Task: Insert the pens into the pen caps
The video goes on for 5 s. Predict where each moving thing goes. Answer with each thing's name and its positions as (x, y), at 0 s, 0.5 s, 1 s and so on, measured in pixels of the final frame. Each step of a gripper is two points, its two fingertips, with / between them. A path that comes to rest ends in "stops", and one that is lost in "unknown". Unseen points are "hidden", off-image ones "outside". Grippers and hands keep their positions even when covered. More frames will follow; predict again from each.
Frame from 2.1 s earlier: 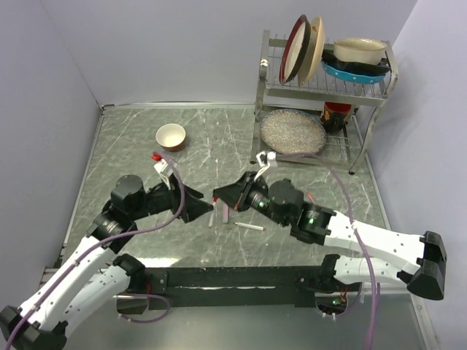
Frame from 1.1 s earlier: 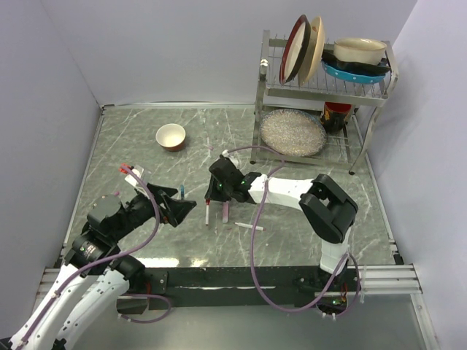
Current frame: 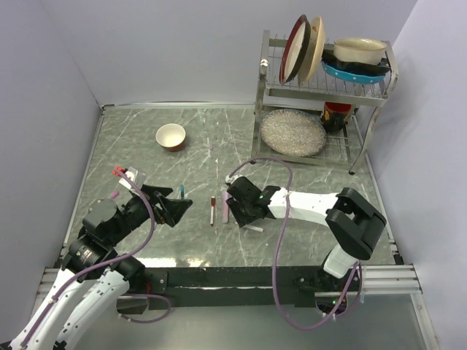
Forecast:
white marker with pink tip: (249, 227) (249, 225) (249, 225) (249, 227) (247, 229) (233, 216) (225, 215) (219, 217) (218, 216) (220, 212) (229, 212)
robot's left gripper: (171, 189)/(190, 199) (168, 188)/(188, 198) (167, 188)/(187, 198) (167, 188)/(187, 198) (170, 190)/(188, 191) (193, 201)/(205, 199) (205, 199)/(214, 198) (217, 203)/(219, 203) (216, 203)/(216, 203) (211, 202)/(217, 202) (181, 184)/(199, 175)
robot's right gripper: (239, 223)/(248, 217) (238, 223)/(247, 219) (241, 228)/(250, 221) (245, 228)/(251, 224) (249, 228)/(249, 228) (232, 213)/(232, 213) (223, 213)/(223, 213) (217, 213)/(217, 213) (211, 222)/(217, 219) (213, 224)/(213, 224) (227, 217)/(229, 216)

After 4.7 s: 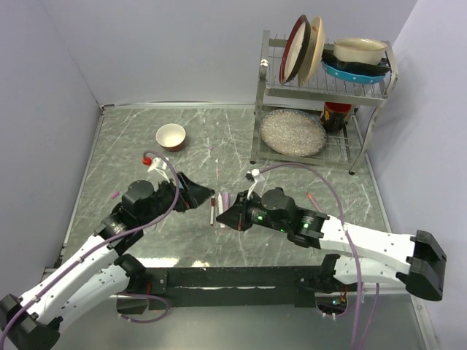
white marker with pink tip: (221, 210) (237, 214) (236, 218) (237, 219) (238, 218) (239, 217) (239, 215) (239, 214) (239, 214) (237, 214) (232, 215)
pink marker cap: (115, 195) hidden hidden (115, 195) (115, 195) (115, 195) hidden hidden hidden hidden (188, 178)
robot's left gripper: (198, 193)/(213, 190) (165, 191)/(184, 177) (112, 191)/(124, 171) (102, 192)/(104, 176) (113, 194)/(111, 182) (116, 195)/(113, 186) (117, 199)/(114, 192) (116, 199)/(113, 193) (114, 196)/(113, 196) (131, 194)/(131, 193) (186, 177)/(187, 176)
robot's right gripper: (218, 218)/(219, 218) (234, 222)/(235, 222) (233, 226)/(234, 225) (234, 226)/(235, 225) (236, 223)/(238, 222) (237, 223)/(238, 222) (237, 222)/(238, 221) (237, 221)/(239, 220) (238, 221)/(239, 220) (235, 222)/(237, 221) (229, 222)/(230, 222)

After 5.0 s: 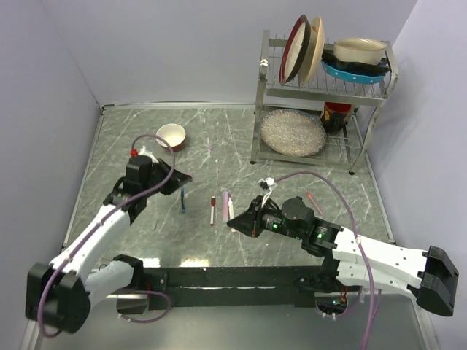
white marker with pink tip: (231, 214) (219, 215) (207, 216) (203, 217) (202, 217) (201, 217) (199, 214) (197, 211) (196, 212) (196, 215) (196, 217)
pink marker cap: (190, 179) (193, 183) (196, 186) (196, 188) (195, 191) (195, 194) (193, 194) (191, 192) (190, 191) hidden (190, 199)
robot's left gripper: (189, 178)/(189, 177) (196, 186)/(197, 186) (196, 187)/(196, 187) (197, 190)/(197, 190) (197, 193)/(197, 193) (195, 195)/(195, 195) (193, 196)/(194, 196) (190, 203)/(196, 203) (190, 191)/(199, 192) (191, 188)/(197, 190) (195, 190)/(195, 190)
robot's right gripper: (228, 222)/(229, 221) (213, 229)/(214, 228) (201, 226)/(202, 225) (200, 225)/(201, 225) (198, 225)/(199, 224) (199, 225)/(200, 224) (196, 222)/(198, 221) (196, 216)/(197, 215) (192, 223)/(193, 222) stops

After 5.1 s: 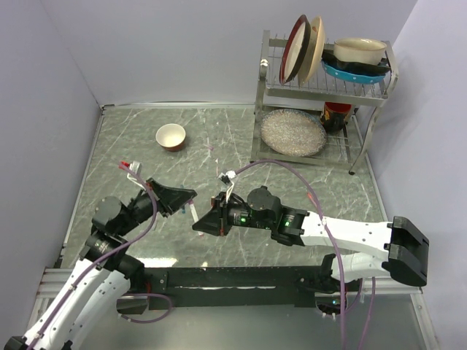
white marker with pink tip: (196, 217) (194, 215) (191, 213) (189, 207) (187, 202) (190, 199) (193, 198) (200, 200) (202, 204) (203, 208) (204, 210)
pink marker cap: (190, 200) (185, 199) (182, 197) (180, 192) (178, 187) (180, 184) (185, 183) (193, 184) (197, 189) (201, 194) (203, 197)
robot's left gripper: (195, 192)/(195, 192) (187, 190)/(188, 190) (184, 192)/(184, 192) (180, 186)/(180, 186) (182, 180)/(182, 180) (185, 177)/(185, 177) (187, 174)/(187, 173) (205, 176)/(205, 176) (207, 180)/(208, 180) (200, 197)/(201, 196) (194, 188)/(206, 186)
robot's right gripper: (193, 225)/(195, 224) (193, 219)/(194, 218) (192, 218)/(193, 217) (186, 213)/(188, 212) (185, 207)/(187, 206) (188, 202)/(190, 201) (185, 194)/(187, 193) (203, 196)/(205, 193) (225, 221)/(234, 213) (240, 218)/(252, 209) (245, 215)/(259, 208)

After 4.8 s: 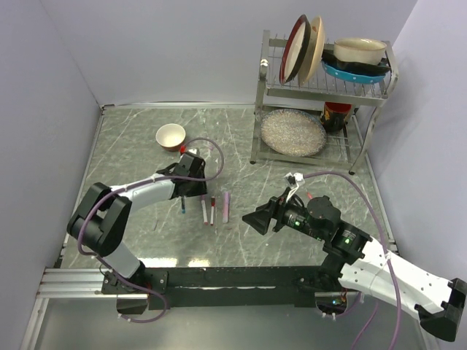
slim pink pen with orange-red tip: (314, 203) hidden (314, 203) (313, 203) (300, 198) (270, 188) (241, 182) (231, 185) (229, 184) (228, 183) (238, 183)
robot's left gripper: (198, 192)/(206, 191) (185, 172)/(208, 169) (172, 182)/(195, 183) (167, 181)/(190, 183) (168, 183)/(190, 185) (198, 195)/(211, 199) (218, 200)/(222, 204) (226, 200)/(228, 203) (228, 200)/(228, 200) (227, 199)/(227, 199) (220, 197)/(227, 201)
robot's right gripper: (243, 216)/(256, 209) (254, 194)/(274, 193) (298, 187)/(316, 190) (308, 199)/(318, 201) (303, 194)/(303, 194) (258, 181)/(258, 181) (240, 172)/(240, 172) (231, 176)/(231, 176) (228, 176)/(230, 176) (225, 187)/(225, 187) (224, 188)/(224, 188)

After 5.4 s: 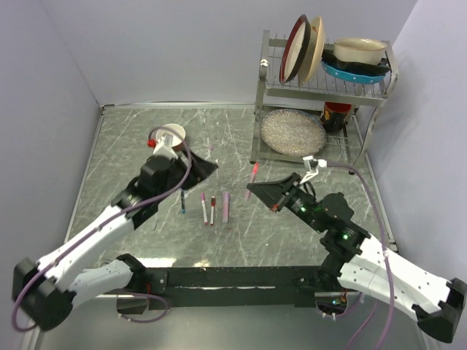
slim pink pen with orange-red tip: (252, 182) (270, 188) (282, 189) (291, 189) (294, 187) (296, 185) (296, 185) (296, 186) (295, 188) stops
robot's left gripper: (203, 173)/(216, 165) (198, 149)/(208, 137) (203, 152)/(212, 143) (200, 151)/(207, 143) (200, 150)/(204, 147) (201, 151)/(208, 145) (203, 153)/(207, 148) (205, 155)/(207, 154) (207, 170)/(210, 169) (205, 174)/(210, 173) (205, 173)/(208, 172)
robot's right gripper: (248, 184)/(248, 184) (268, 191)/(268, 191) (278, 192)/(278, 192) (286, 190)/(286, 190) (292, 186)/(292, 186) (292, 186)/(292, 186) (292, 186)/(292, 186) (292, 188)/(292, 188) (290, 192)/(290, 192) stops

